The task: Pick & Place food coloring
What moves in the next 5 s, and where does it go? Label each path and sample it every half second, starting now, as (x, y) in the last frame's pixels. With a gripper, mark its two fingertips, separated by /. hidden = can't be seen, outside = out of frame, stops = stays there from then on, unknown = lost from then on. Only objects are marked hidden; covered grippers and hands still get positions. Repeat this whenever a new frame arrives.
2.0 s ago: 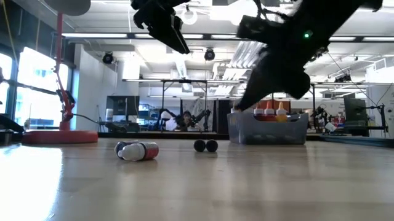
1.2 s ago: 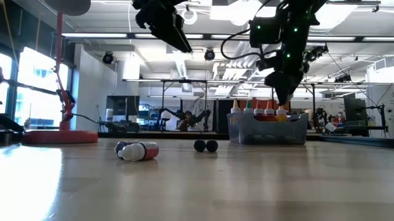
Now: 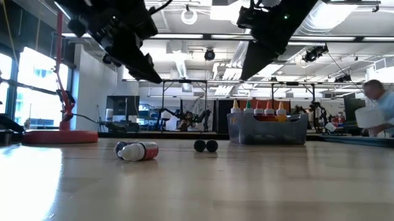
dark food coloring bottle: (212, 145) (212, 145) (212, 145) (211, 145) (211, 143) (212, 135) (253, 98) (269, 100) hidden hidden hidden
robot's left gripper: (161, 82)/(155, 74) (144, 113)/(140, 104) (145, 120)/(139, 114) (145, 120)/(139, 115) (145, 120)/(138, 115) (147, 121)/(143, 115) (161, 113)/(161, 108) (164, 111)/(167, 108) (173, 113)/(174, 112) (188, 124)/(187, 124) (195, 144)/(195, 146)
robot's right gripper: (242, 79)/(243, 79) (218, 108)/(215, 106) (214, 137)/(205, 131) (216, 141)/(207, 138) (214, 149)/(208, 146) (214, 147)/(212, 146) (255, 91)/(255, 89) (271, 105)/(272, 104) (270, 105)/(273, 102) (266, 103)/(270, 101) (266, 68)/(270, 70)

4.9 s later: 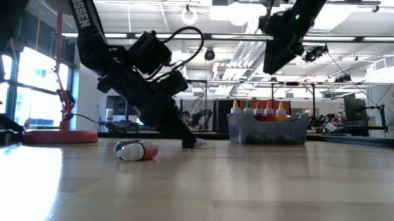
dark food coloring bottle: (193, 143) (194, 143) (217, 126) (240, 109) hidden hidden hidden hidden hidden hidden hidden
dark food coloring bottle: (127, 147) (127, 147) (127, 147) (127, 147) (127, 147) (127, 147) (127, 147) (127, 147) (97, 146) (58, 144) (26, 142)
robot's left gripper: (195, 141)/(195, 142) (196, 146)/(196, 147) (230, 108)/(232, 108) (256, 84)/(259, 83) (248, 105)/(254, 105) (228, 54)/(231, 50) (168, 63)/(162, 53) (123, 126)/(128, 123) (131, 145)/(138, 144) (125, 136)/(124, 139) (43, 102)/(43, 109)
robot's right gripper: (263, 73)/(268, 74) (277, 81)/(280, 82) (310, 95)/(310, 100) (367, 84)/(360, 94) (375, 78)/(365, 89) (350, 74)/(341, 81) (288, 59)/(289, 60) (278, 71)/(281, 71) (268, 76)/(271, 76) stops

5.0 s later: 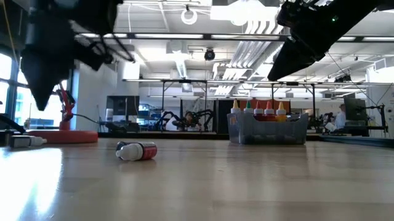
red-label food coloring bottle: (137, 151) (137, 151) (137, 151) (137, 151) (137, 151) (137, 151) (137, 151) (137, 151) (138, 151) (142, 152) (164, 142)
dark food coloring bottle: (26, 142) (29, 142) (29, 142) (46, 136) (127, 89) (218, 79) hidden hidden hidden hidden hidden
dark food coloring bottle: (130, 149) (130, 149) (130, 149) (130, 149) (130, 149) (130, 149) (130, 149) (130, 149) (130, 149) (128, 148) (123, 147)
robot's left gripper: (43, 102)/(43, 109) (26, 128)/(30, 128) (24, 142)/(28, 142) (22, 148)/(23, 149) (137, 95)/(139, 91) (226, 69)/(229, 67) (245, 113)/(251, 113) (208, 48)/(211, 47) outside stops
robot's right gripper: (268, 78)/(270, 79) (268, 78)/(270, 79) (267, 77)/(269, 78) (267, 77)/(269, 77) (267, 77)/(269, 77) (305, 99)/(305, 103) (316, 101)/(314, 104) (273, 77)/(271, 78) (178, 89)/(166, 89) (135, 163)/(126, 158) (162, 149)/(157, 148)

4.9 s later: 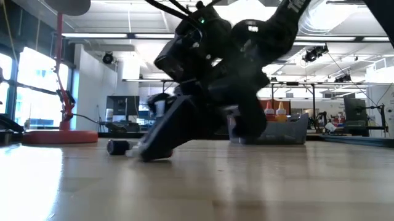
red-label food coloring bottle: (150, 150) (220, 113) (263, 91) hidden hidden hidden hidden hidden hidden hidden hidden
dark food coloring bottle: (122, 147) (125, 147) (128, 147) (128, 147) (129, 147) (125, 147) (122, 147) (156, 125) (218, 83) hidden hidden
robot's left gripper: outside outside outside outside (147, 60)/(149, 57) (132, 137)/(137, 136) (133, 155)/(137, 157) (154, 139)/(155, 140) (236, 74)/(238, 73) (245, 93)/(249, 92) (232, 66)/(234, 65)
robot's right gripper: (148, 161)/(142, 158) (226, 77)/(225, 75) (256, 110)/(256, 108) (250, 104)/(252, 100) (236, 74)/(239, 71) (246, 85)/(250, 85) (249, 87)/(253, 86) (250, 87)/(254, 86) (331, 97)/(336, 98) (328, 90)/(331, 91) (320, 86)/(323, 87)

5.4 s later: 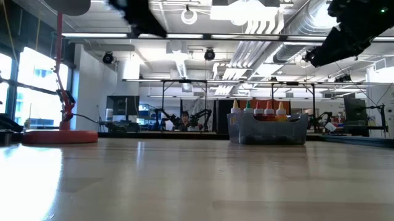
robot's left gripper: (169, 35)/(169, 33) (112, 26)/(111, 24) (106, 54)/(105, 52) (104, 50)/(102, 47) (104, 54)/(102, 51) stops
robot's right gripper: (311, 64)/(313, 65) (318, 30)/(313, 37) (322, 36)/(315, 40) (349, 30)/(332, 35) (346, 29)/(330, 35) (327, 35)/(318, 44) stops

